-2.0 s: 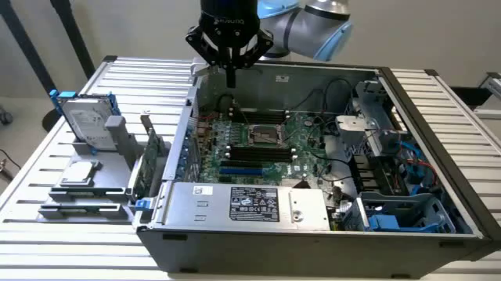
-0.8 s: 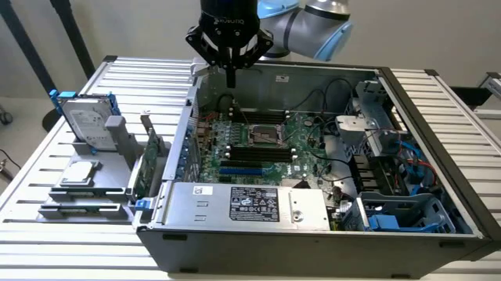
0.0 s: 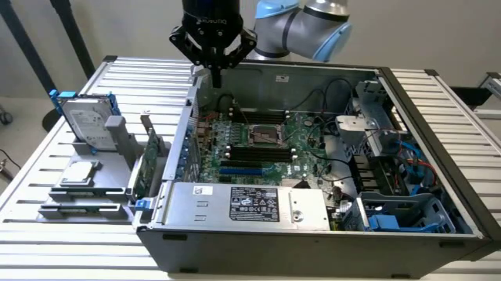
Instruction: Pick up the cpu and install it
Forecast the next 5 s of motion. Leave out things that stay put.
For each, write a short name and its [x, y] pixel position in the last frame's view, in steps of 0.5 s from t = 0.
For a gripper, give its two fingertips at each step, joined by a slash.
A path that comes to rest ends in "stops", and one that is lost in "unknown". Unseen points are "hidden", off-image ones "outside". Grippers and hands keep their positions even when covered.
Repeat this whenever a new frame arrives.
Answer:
gripper: [219, 85]/[218, 85] [205, 86]/[205, 86] [191, 87]/[191, 87] [178, 89]/[177, 89] [164, 90]/[164, 90] [151, 91]/[150, 91] [137, 93]/[137, 92] [124, 94]/[124, 94] [111, 95]/[111, 95] [98, 97]/[98, 97] [86, 99]/[86, 98]

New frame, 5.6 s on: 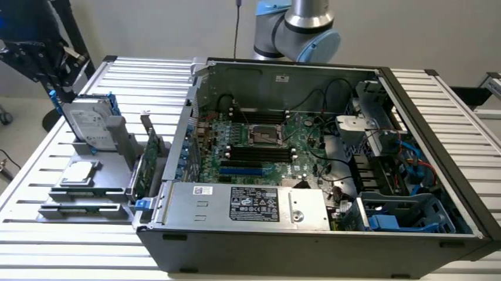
gripper: [71, 100]/[71, 100] [58, 101]/[58, 101] [53, 100]/[52, 100] [53, 100]/[52, 100] [53, 100]/[52, 100] [53, 101]/[52, 101] [53, 101]/[52, 101] [53, 102]/[53, 102] [53, 104]/[53, 104] [57, 107]/[51, 106] [65, 109]/[47, 109]

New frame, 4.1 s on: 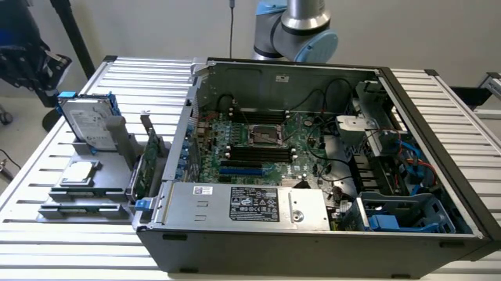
gripper: [53, 105]/[53, 105] [58, 107]/[50, 107] [66, 110]/[46, 110] [74, 112]/[42, 113] [77, 116]/[42, 117] [77, 121]/[43, 122] [76, 128]/[42, 129] [76, 135]/[41, 136] [77, 140]/[43, 141] [79, 144]/[45, 145] [81, 148]/[47, 149]

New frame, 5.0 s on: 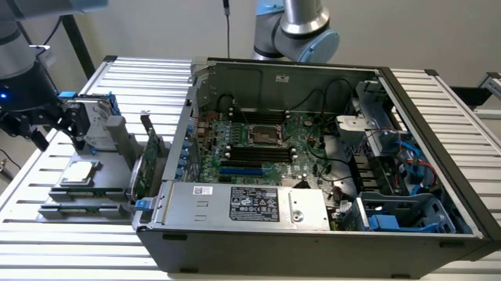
gripper: [81, 148]/[47, 149] [83, 151]/[50, 152] [85, 154]/[52, 155] [86, 157]/[54, 158] [88, 160]/[57, 161] [90, 163]/[59, 163] [92, 166]/[61, 167] [93, 168]/[63, 169] stops

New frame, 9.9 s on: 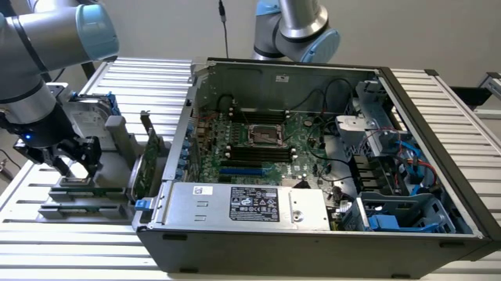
silver square CPU: [78, 172] [79, 172] [79, 171] [79, 170] [79, 169] [78, 168] [76, 165] [73, 160] [70, 155] [67, 147] [64, 139]
gripper: [94, 172]/[66, 172] [93, 172]/[68, 173] [92, 173]/[70, 173] [92, 172]/[70, 172] [92, 172]/[70, 172] [91, 170]/[70, 170] [90, 167]/[68, 168] [88, 163]/[65, 163] [84, 157]/[60, 157] [79, 149]/[55, 149] [77, 142]/[53, 142]

